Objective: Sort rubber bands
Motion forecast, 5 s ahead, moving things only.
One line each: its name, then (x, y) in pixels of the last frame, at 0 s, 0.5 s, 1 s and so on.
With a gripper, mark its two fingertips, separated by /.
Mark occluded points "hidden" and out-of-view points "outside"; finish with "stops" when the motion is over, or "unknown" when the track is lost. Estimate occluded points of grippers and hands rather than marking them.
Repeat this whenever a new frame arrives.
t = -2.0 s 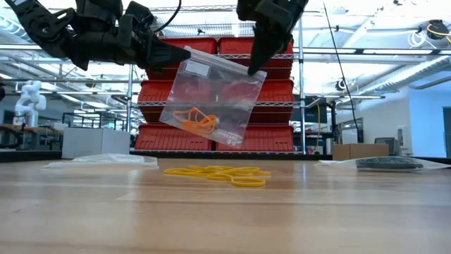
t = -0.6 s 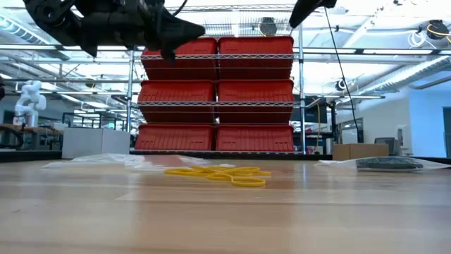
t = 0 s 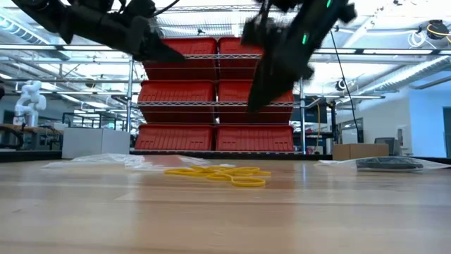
clear zip bag with orange rubber bands: (176, 163) (176, 163) (178, 162) (206, 133) (231, 132) (236, 164) (235, 164) (246, 163) (264, 163) stops
robot's left gripper: (184, 61)/(184, 61) (180, 66)/(180, 66) (180, 66)/(180, 66) (179, 67)/(179, 67) (180, 65)/(180, 65) (180, 65)/(180, 65) (176, 73)/(176, 73) (175, 76)/(175, 76) (155, 102)/(155, 102) (110, 112)/(110, 112) (104, 150)/(100, 153)
robot's right gripper: (249, 112)/(247, 111) (230, 168)/(227, 161) (228, 168)/(228, 168) (235, 90)/(235, 90) (265, 83)/(265, 83) (282, 129)/(282, 129) (269, 143)/(270, 143) (290, 168)/(290, 168) (287, 122)/(287, 122) (289, 89)/(289, 89) (290, 88)/(290, 88)

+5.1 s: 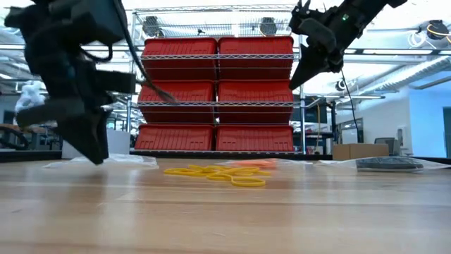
empty clear zip bag: (104, 162) (108, 162) (140, 146) (179, 127) (196, 120) (199, 119) (197, 97) (199, 80) (202, 66) (203, 56) (200, 51)
robot's left gripper: (104, 155)/(98, 160) (116, 160)/(114, 166) (141, 134)/(141, 134) (179, 91)/(179, 91) (184, 86)/(184, 86) (188, 87)/(188, 87) (175, 30)/(176, 30) (154, 15)/(154, 14) (149, 18)/(149, 17) (151, 21)/(145, 16) (152, 12)/(149, 9)
robot's right gripper: (290, 88)/(290, 88) (286, 82)/(286, 82) (236, 97)/(237, 97) (210, 65)/(212, 65) (205, 84)/(208, 85) (204, 85)/(204, 85) (209, 57)/(209, 57) (212, 36)/(212, 36) (220, 18)/(220, 18) (221, 12)/(221, 12) (219, 9)/(219, 9)

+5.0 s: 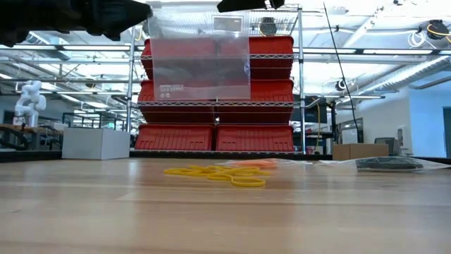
empty clear zip bag: (200, 51) (197, 49) (193, 91) (208, 98) (218, 101) (230, 101) (237, 99) (234, 96) (231, 98) (227, 99) (221, 99)
robot's left gripper: (152, 12)/(149, 9) (152, 7)/(152, 7) (154, 40)/(154, 40) (169, 47)/(169, 47) (172, 46)/(172, 46) (170, 49)/(170, 49) (178, 53)/(175, 52) (197, 62)/(196, 61) (196, 57)/(196, 56) stops
robot's right gripper: (219, 9)/(219, 9) (219, 9)/(219, 9) (203, 5)/(206, 10) (178, 30)/(182, 32) (172, 46)/(174, 46) (198, 56)/(199, 56) (192, 47)/(192, 47) (191, 44)/(191, 44) (194, 46)/(196, 46) (198, 45)/(201, 46) (207, 50)/(207, 50)

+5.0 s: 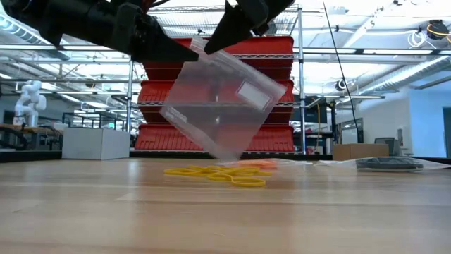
empty clear zip bag: (221, 99) (220, 98) (209, 93) (211, 91) (203, 95) (197, 97) (198, 97) (197, 97) (198, 98) (209, 91) (216, 86)
robot's left gripper: (196, 58)/(196, 58) (194, 57)/(194, 57) (184, 50)/(184, 50) (183, 52)/(183, 52) (183, 53)/(183, 53) (183, 52)/(183, 52) (183, 52)/(183, 52) (183, 54)/(183, 54) (183, 54)/(183, 54) (183, 54)/(183, 54) (182, 36)/(178, 31)
robot's right gripper: (207, 50)/(207, 50) (228, 62)/(228, 62) (256, 77)/(256, 77) (259, 70)/(260, 70) (232, 25)/(235, 27) (214, 45)/(214, 45) (210, 53)/(210, 53) (207, 39)/(209, 40) (192, 66)/(203, 65) (200, 60)/(200, 60) (207, 49)/(208, 49)

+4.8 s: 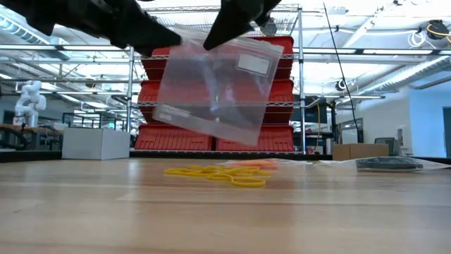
empty clear zip bag: (217, 86) (216, 85) (223, 90) (222, 90) (216, 92) (215, 92) (210, 96) (211, 97) (210, 98) (208, 99) (192, 106)
robot's left gripper: (179, 41)/(177, 39) (183, 48)/(180, 42) (184, 47)/(182, 41) (194, 50)/(193, 49) (195, 48)/(195, 48) (194, 49)/(194, 49) (193, 52)/(193, 52) stops
robot's right gripper: (206, 47)/(206, 47) (209, 50)/(209, 50) (210, 52)/(210, 52) (209, 52)/(209, 52) (212, 42)/(212, 42) (224, 17)/(226, 17) (228, 46)/(228, 46) (225, 52)/(225, 52) (223, 51)/(223, 51) (225, 56)/(225, 56) (221, 79)/(221, 79)

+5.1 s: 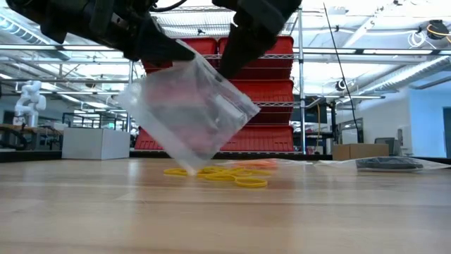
empty clear zip bag: (188, 108) (201, 110) (197, 110) (192, 110) (199, 107) (192, 109) (180, 109) (170, 111) (160, 111) (157, 103) (171, 106)
pile of yellow rubber bands: (222, 175) (228, 176) (229, 176) (229, 176) (228, 176) (225, 177) (202, 176) (194, 176) (187, 176) stops
robot's left gripper: (191, 57)/(191, 57) (188, 64)/(188, 64) (187, 65)/(187, 65) (186, 64)/(186, 64) (185, 64)/(185, 64) (186, 64)/(186, 64) (185, 68)/(185, 68) (183, 67)/(183, 67) (179, 68)/(179, 68) (180, 69)/(180, 69) (172, 62)/(172, 62)
robot's right gripper: (218, 79)/(218, 79) (218, 75)/(218, 75) (213, 79)/(214, 80) (209, 82)/(211, 83) (203, 76)/(203, 77) (199, 79)/(199, 79) (189, 98)/(189, 98) (178, 99)/(178, 99) (172, 93)/(172, 93) (162, 77)/(170, 89) (186, 73)/(194, 83)

